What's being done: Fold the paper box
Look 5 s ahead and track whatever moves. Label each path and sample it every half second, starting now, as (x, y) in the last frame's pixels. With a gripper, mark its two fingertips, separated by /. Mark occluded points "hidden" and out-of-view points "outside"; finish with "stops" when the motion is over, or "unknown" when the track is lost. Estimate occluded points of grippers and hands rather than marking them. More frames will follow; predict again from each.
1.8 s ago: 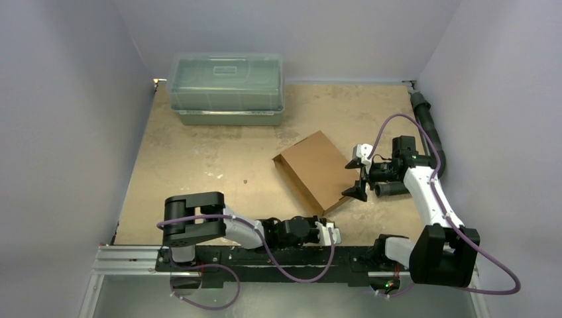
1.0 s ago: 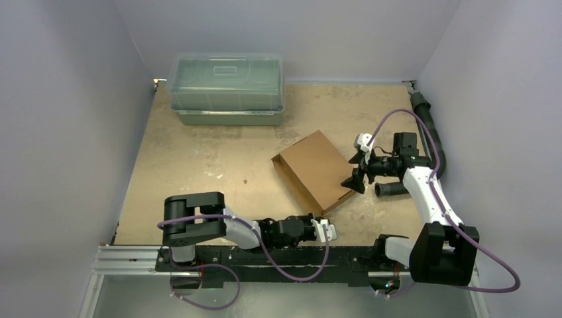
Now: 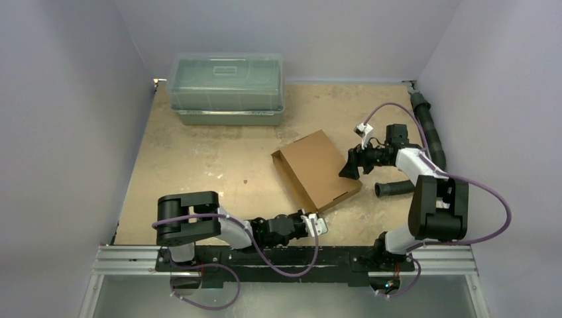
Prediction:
robot's left gripper: (317, 214)/(318, 215) (314, 213)/(314, 214) (309, 213)/(309, 214) (307, 212)/(308, 213) (307, 211)/(307, 212) (306, 211)/(307, 212) (306, 210)/(306, 211) (307, 208)/(307, 209) (309, 207)/(309, 207) (311, 206)/(311, 206) (312, 203)/(312, 204)

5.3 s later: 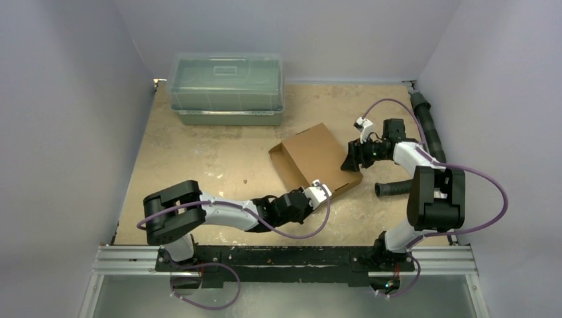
robot's left gripper: (312, 203)/(313, 204) (317, 198)/(318, 199) (319, 195)/(323, 200) (279, 174)/(301, 184) (266, 198)/(281, 195) (286, 193)/(298, 186) (295, 188)/(309, 179) (291, 182)/(305, 181) (287, 200)/(301, 198) (298, 194)/(311, 189) (302, 190)/(312, 185)

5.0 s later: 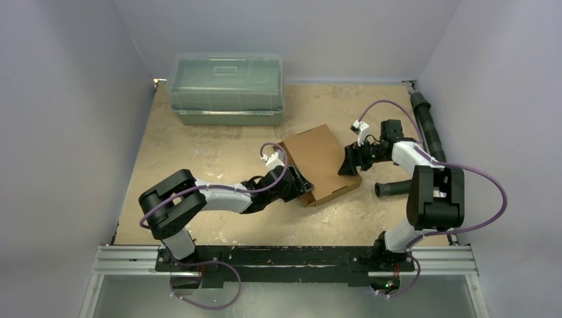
robot's left gripper: (302, 190)/(312, 185) (303, 191)/(317, 188) (296, 192)/(314, 193) (291, 206)/(293, 206) (309, 210)/(310, 210) (314, 204)/(315, 204) (291, 200)/(298, 201) (262, 175)/(276, 168) (271, 150)/(284, 142) (283, 142)/(284, 142) (274, 149)/(286, 145)

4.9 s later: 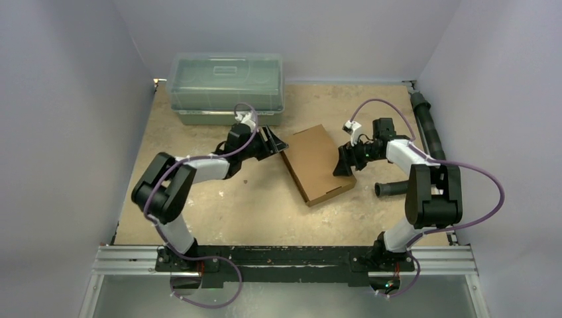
brown cardboard box: (316, 165) (314, 165) (313, 166) (307, 169) (299, 174) (301, 172) (295, 173) (298, 168) stops
robot's left gripper: (277, 150)/(287, 145) (268, 162)/(268, 162) (279, 158)/(280, 157) (269, 165)/(270, 165) (245, 180)/(246, 179) (265, 162)/(266, 162) (252, 192)/(253, 191) (289, 201)/(290, 201) (284, 200)/(286, 200) (280, 220)/(281, 219) (313, 206)/(313, 206)
robot's right gripper: (334, 173)/(344, 165) (333, 173)/(343, 165) (328, 175)/(338, 166) (323, 177)/(333, 167) (318, 181)/(326, 169) (318, 183)/(327, 171) (315, 181)/(324, 169) (316, 177)/(326, 166) (316, 172)/(328, 160) (317, 175)/(328, 163) (320, 168)/(332, 156)

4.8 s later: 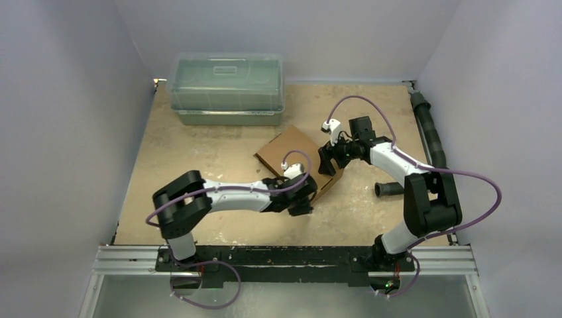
brown cardboard box: (299, 165) (297, 166) (298, 165) (301, 162) (297, 164) (294, 167) (294, 167) (294, 170) (291, 178) stops
robot's left gripper: (309, 209)/(310, 209) (288, 206)/(292, 206) (254, 189)/(255, 189) (267, 169)/(269, 168) (240, 173)/(244, 172) (241, 161)/(244, 160) (241, 155)/(242, 155) (246, 157)/(246, 157) (237, 167)/(237, 166) (256, 158)/(257, 158) (235, 163)/(246, 159)
robot's right gripper: (318, 172)/(330, 159) (319, 172)/(330, 159) (318, 176)/(329, 163) (319, 175)/(331, 163) (318, 179)/(328, 166) (318, 175)/(329, 162) (308, 135)/(319, 131) (302, 142)/(309, 142) (300, 154)/(304, 153) (301, 153)/(307, 151) (299, 155)/(308, 150)

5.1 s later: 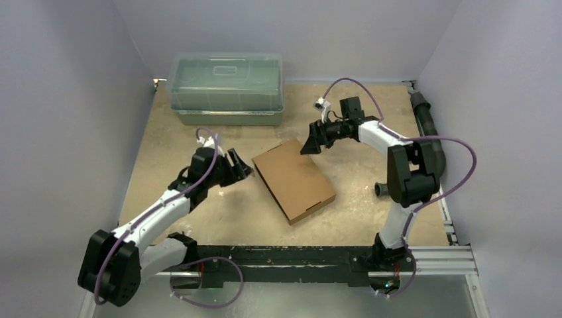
robot's left gripper: (239, 175)/(252, 170) (243, 184)/(257, 177) (250, 197)/(263, 187) (265, 189)/(277, 182) (271, 186)/(276, 183) (273, 184)/(274, 183) (270, 189)/(270, 188) (268, 190)/(269, 190) stops
robot's right gripper: (301, 152)/(310, 145) (323, 157)/(334, 137) (323, 163)/(332, 150) (313, 170)/(322, 161) (309, 172)/(316, 165) (308, 169)/(318, 158) (309, 164)/(321, 158) (305, 171)/(315, 169) (303, 172)/(311, 172) stops

